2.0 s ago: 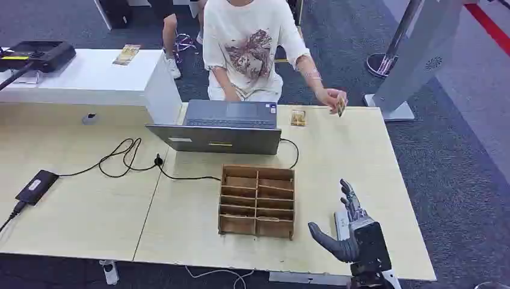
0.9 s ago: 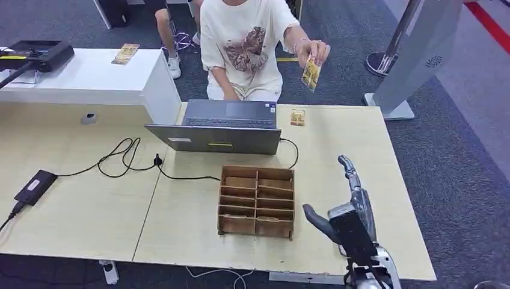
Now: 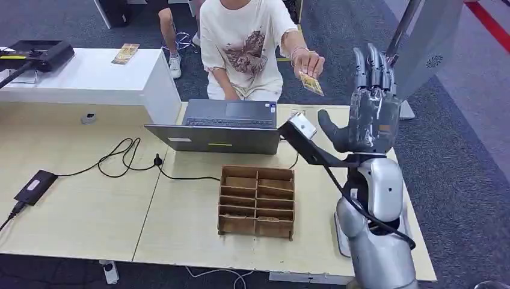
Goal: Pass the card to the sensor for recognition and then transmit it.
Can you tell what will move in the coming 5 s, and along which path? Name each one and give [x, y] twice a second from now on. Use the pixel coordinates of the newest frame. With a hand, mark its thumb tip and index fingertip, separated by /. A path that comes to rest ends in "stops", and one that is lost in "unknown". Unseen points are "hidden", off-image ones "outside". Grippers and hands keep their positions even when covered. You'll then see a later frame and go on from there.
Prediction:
long gold card: [311, 83] [313, 81] hidden [360, 79] [365, 72] [355, 71] [334, 76] [324, 90] [355, 143] [355, 171] [357, 195]
robot hand: [322, 113]/[357, 50] [334, 84]/[355, 23] [355, 85]/[375, 34] [363, 84]/[378, 44] [364, 79]/[373, 56] [353, 76]/[362, 62] [334, 75]/[345, 64] [326, 85]/[338, 76] [357, 140]/[368, 130] [357, 168]/[367, 159] [357, 192]/[367, 183]
human hand on the right: [298, 75]/[305, 72] [299, 73]/[305, 72] [324, 70]/[330, 65] [350, 80]/[357, 73] [356, 82]/[363, 68] [349, 90]/[356, 79] [334, 104]/[340, 101] [322, 115]/[327, 118] stops

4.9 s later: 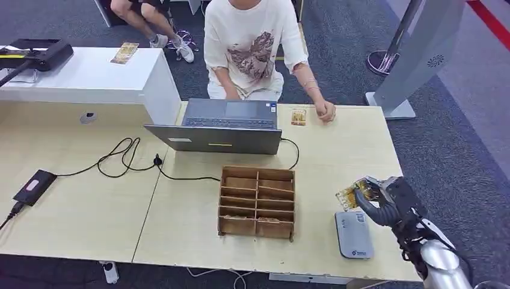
long gold card: [356, 194] [362, 200] [362, 209] [361, 216] [364, 218] [366, 216] [365, 214] [367, 206] [374, 168] [372, 128] [359, 84]
robot hand: [356, 191]/[366, 181] [362, 197]/[372, 188] [363, 206]/[373, 196] [362, 212]/[372, 202] [362, 214]/[373, 204] [367, 214]/[376, 203] [367, 212]/[375, 200] [368, 204]/[377, 192] [374, 167]/[381, 154] [373, 129]/[379, 114] [361, 87]/[368, 70]
human hand on the right: [320, 115]/[325, 120] [320, 115]/[325, 120] [320, 115]/[325, 120] [320, 115]/[325, 120] [320, 115]/[325, 120] [321, 115]/[326, 120] [320, 115]/[325, 120] [320, 115]/[325, 120] [320, 115]/[325, 120] [323, 113]/[328, 117] [329, 108]/[335, 110]

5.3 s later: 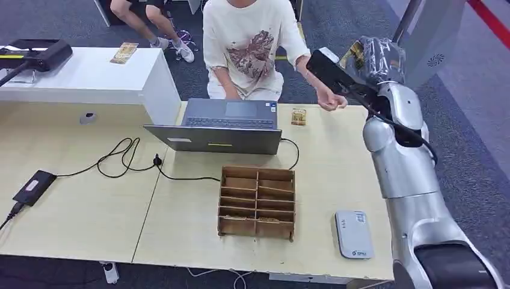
long gold card: [351, 57] [339, 55] [335, 62] [327, 80] [317, 109] [319, 114] [317, 116] stops
robot hand: [354, 61]/[362, 43] [341, 60]/[346, 42] [336, 66]/[342, 41] [342, 73]/[354, 20] [346, 82]/[381, 11] [332, 132]/[377, 63] [322, 227]/[343, 162] [313, 258]/[335, 199] [308, 254]/[333, 198] [307, 251]/[332, 195] [302, 243]/[325, 189]
human hand on the right: [332, 105]/[339, 106] [330, 62]/[331, 72] [330, 63]/[327, 76] [324, 81]/[323, 92] [313, 111]/[320, 117] [313, 116]/[324, 118] [312, 117]/[323, 119] stops

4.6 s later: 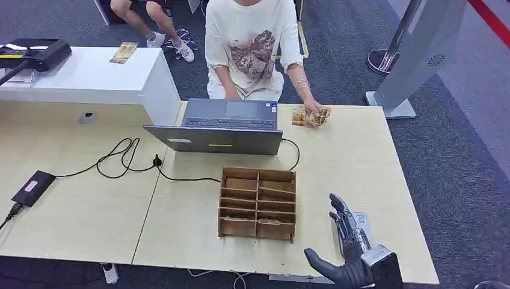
robot hand: [307, 251]/[331, 196] [300, 240]/[324, 187] [297, 242]/[320, 188] [299, 239]/[323, 186] [298, 238]/[323, 186] [288, 240]/[309, 187] [282, 238]/[298, 187] [281, 232]/[291, 183] [281, 232]/[289, 183] [279, 233]/[287, 184] [281, 227]/[285, 199]

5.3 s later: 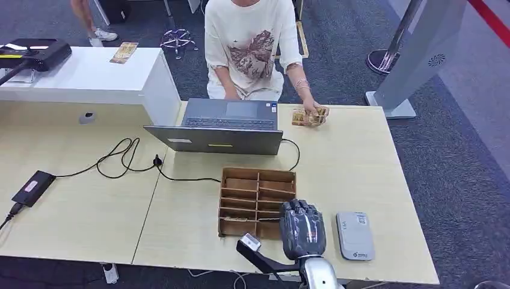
small gold card: [270, 220] [269, 212] [269, 213] [269, 213] [269, 213] [269, 213] [269, 213] [268, 216] [265, 219] [268, 220] [290, 215]
robot hand: [283, 223]/[284, 208] [283, 220]/[284, 209] [282, 221]/[289, 200] [279, 225]/[286, 187] [278, 222]/[283, 195] [275, 222]/[279, 198] [274, 222]/[276, 201] [272, 223]/[274, 205] [269, 224]/[272, 210] [272, 223]/[274, 213] [291, 218]/[293, 209]

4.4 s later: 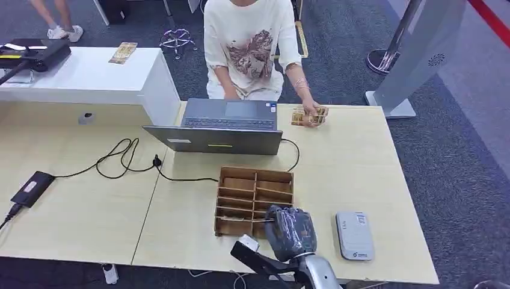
long gold card: [313, 117] [313, 117] [313, 117] [313, 117] [310, 119] [307, 122] [304, 125] stops
small gold card: [264, 221] [285, 216] [307, 211] [328, 206] [316, 162] [303, 118] [290, 74] hidden hidden hidden [299, 69]
robot hand: [268, 224]/[270, 214] [287, 219]/[290, 209] [307, 214]/[309, 205] [326, 208]/[328, 200] [316, 164]/[317, 156] [306, 121]/[305, 111] [296, 77]/[293, 66] [304, 81]/[303, 71] [312, 85]/[312, 76] [316, 132]/[331, 100] [320, 179]/[350, 124]
human hand on the right: [308, 117]/[320, 120] [308, 117]/[320, 120] [308, 117]/[320, 120] [308, 117]/[320, 120] [305, 101]/[313, 107] [302, 86]/[307, 95] [299, 70]/[301, 82] [300, 72]/[303, 83] [301, 74]/[304, 83] [301, 74]/[306, 80] [301, 74]/[308, 78]

